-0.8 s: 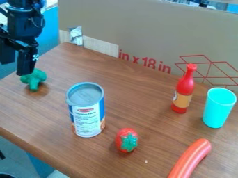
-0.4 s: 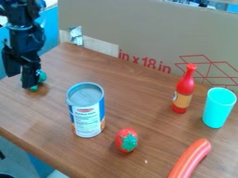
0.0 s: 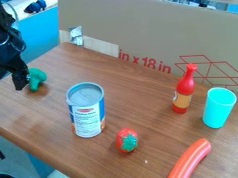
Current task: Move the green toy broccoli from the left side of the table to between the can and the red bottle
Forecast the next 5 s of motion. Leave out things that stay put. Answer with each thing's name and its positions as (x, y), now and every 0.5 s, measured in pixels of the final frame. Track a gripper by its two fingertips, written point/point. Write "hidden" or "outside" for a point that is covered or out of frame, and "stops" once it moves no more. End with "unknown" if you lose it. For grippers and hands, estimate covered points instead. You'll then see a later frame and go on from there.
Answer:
green toy broccoli: (33, 78) (33, 78) (33, 78) (33, 78) (30, 78) (29, 77) (31, 80) (62, 66) (92, 53) (119, 61) (126, 69)
black robot gripper: (0, 80)/(19, 90) (5, 85)/(24, 90) (10, 91)/(30, 91) (15, 95)/(34, 92) (17, 93)/(33, 91) (19, 92)/(32, 91) (24, 94)/(32, 94) (52, 81)/(60, 82) (83, 68)/(90, 69) (109, 74)/(117, 76) (117, 80)/(124, 81)

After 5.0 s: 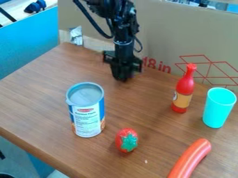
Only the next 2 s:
green toy broccoli: (126, 69) (123, 75) (122, 77) stops
black robot gripper: (117, 80)/(124, 81) (112, 86)/(119, 88) (111, 89)/(118, 91) (105, 79)/(121, 83) (102, 74)/(122, 78)

